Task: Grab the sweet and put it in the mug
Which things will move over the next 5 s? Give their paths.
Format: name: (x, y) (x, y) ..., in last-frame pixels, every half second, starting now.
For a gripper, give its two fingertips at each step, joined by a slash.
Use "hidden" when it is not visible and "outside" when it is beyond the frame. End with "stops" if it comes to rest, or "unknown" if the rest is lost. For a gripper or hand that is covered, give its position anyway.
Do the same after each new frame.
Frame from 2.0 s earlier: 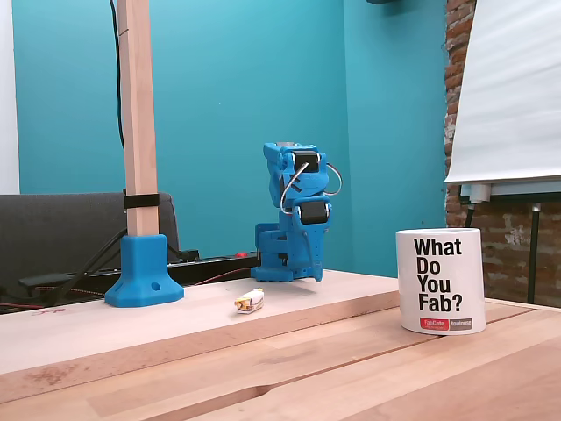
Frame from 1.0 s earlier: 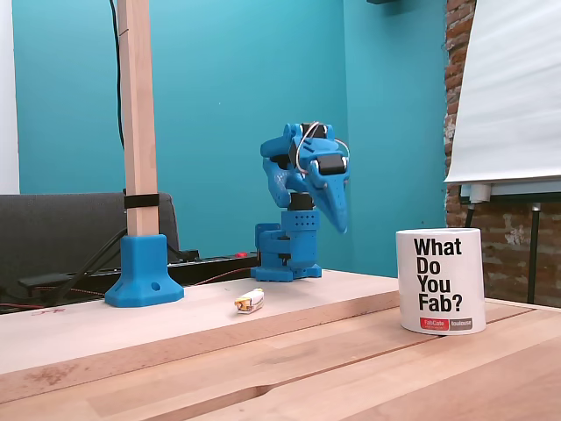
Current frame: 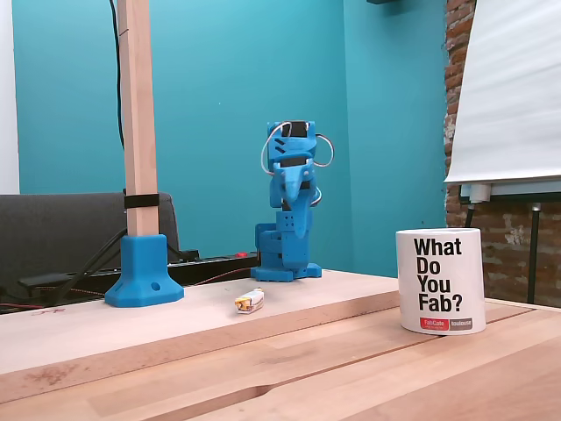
blue robot gripper: (292, 200)/(301, 237) (274, 205)/(303, 224) (264, 213)/(305, 227) (249, 227)/(295, 232) (239, 224)/(288, 229) (240, 240)/(288, 239) (219, 242)/(274, 244) (212, 249)/(274, 253) (210, 254)/(272, 258) (209, 256)/(271, 261) (210, 263)/(272, 267)

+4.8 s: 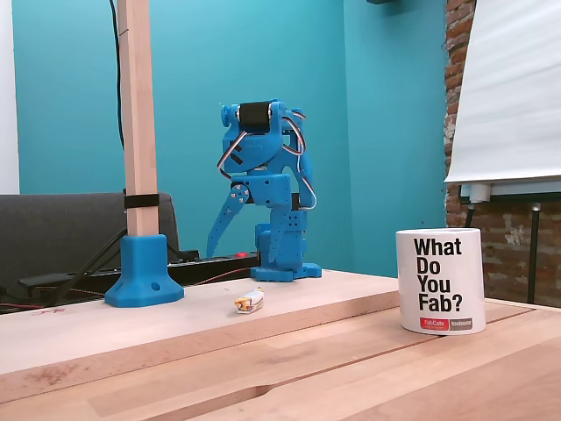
blue robot gripper: (209, 257)/(271, 261) (211, 270)/(273, 273) (210, 270)/(272, 274) (204, 264)/(268, 269) (201, 268)/(266, 274) (198, 270)/(266, 275) (195, 284)/(263, 289) (201, 290)/(266, 295) (217, 290)/(284, 294) (219, 301)/(284, 303) (220, 303)/(285, 305)

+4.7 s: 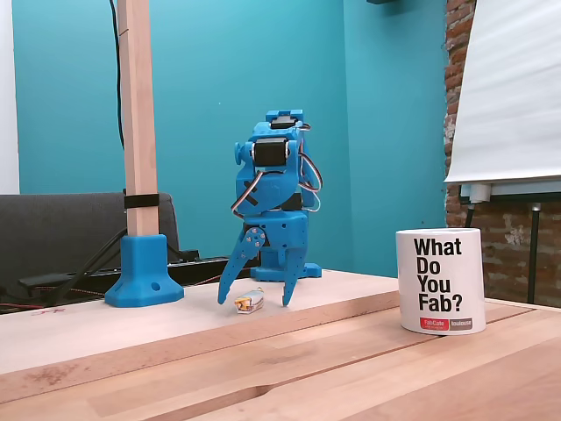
white and yellow wrapped sweet: (249, 301) (249, 301) (264, 301) (274, 303) (281, 301) (281, 301) (291, 319) (295, 326) stops
blue robot gripper: (220, 303)/(285, 305) (220, 303)/(285, 305) (251, 303)/(284, 305) (267, 303)/(285, 305) (275, 300)/(285, 304) (275, 300)/(285, 304) (277, 293)/(284, 296) (251, 295)/(284, 295) (229, 297)/(285, 297) stops

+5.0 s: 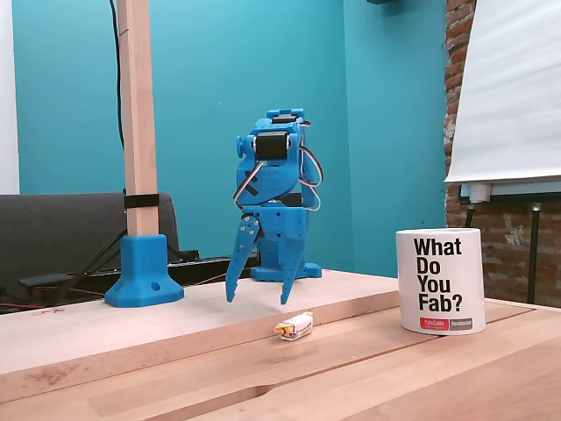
blue robot gripper: (230, 302)/(283, 304) (241, 304)/(295, 307) (262, 305)/(316, 306) (275, 304)/(331, 305) (286, 303)/(342, 303) (273, 311)/(329, 311) (273, 311)/(328, 312) (274, 319)/(329, 319) (275, 324)/(330, 325) (275, 326)/(330, 327) (288, 327)/(330, 327)

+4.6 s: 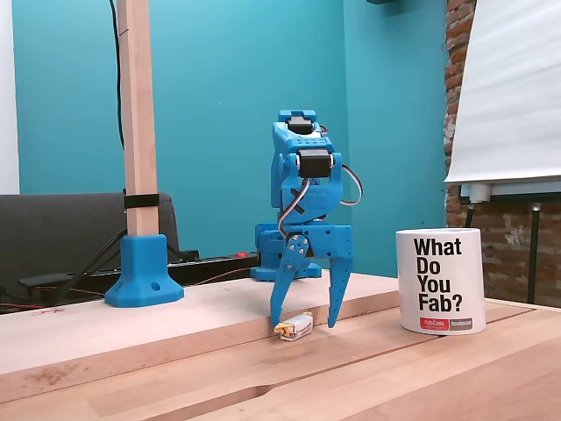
white and yellow wrapped sweet: (295, 326) (306, 327) (317, 328) (322, 299) (323, 231) (370, 193) (404, 178) (430, 179) (455, 179) hidden hidden
blue robot gripper: (275, 326)/(330, 327) (291, 327)/(330, 327) (306, 327)/(330, 327) (313, 301)/(331, 300) (312, 237)/(332, 233) (358, 204)/(377, 199) (392, 191)/(408, 185) (416, 190)/(430, 186) (441, 189)/(451, 187) (428, 190)/(451, 190) (421, 195)/(446, 195)

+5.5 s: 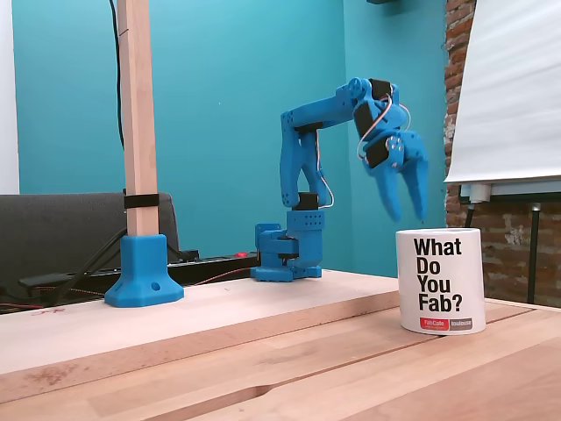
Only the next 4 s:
blue robot gripper: (398, 220)/(422, 220) (366, 226)/(389, 225) (353, 255)/(376, 253) (345, 271)/(368, 269) (337, 287)/(361, 284) stops

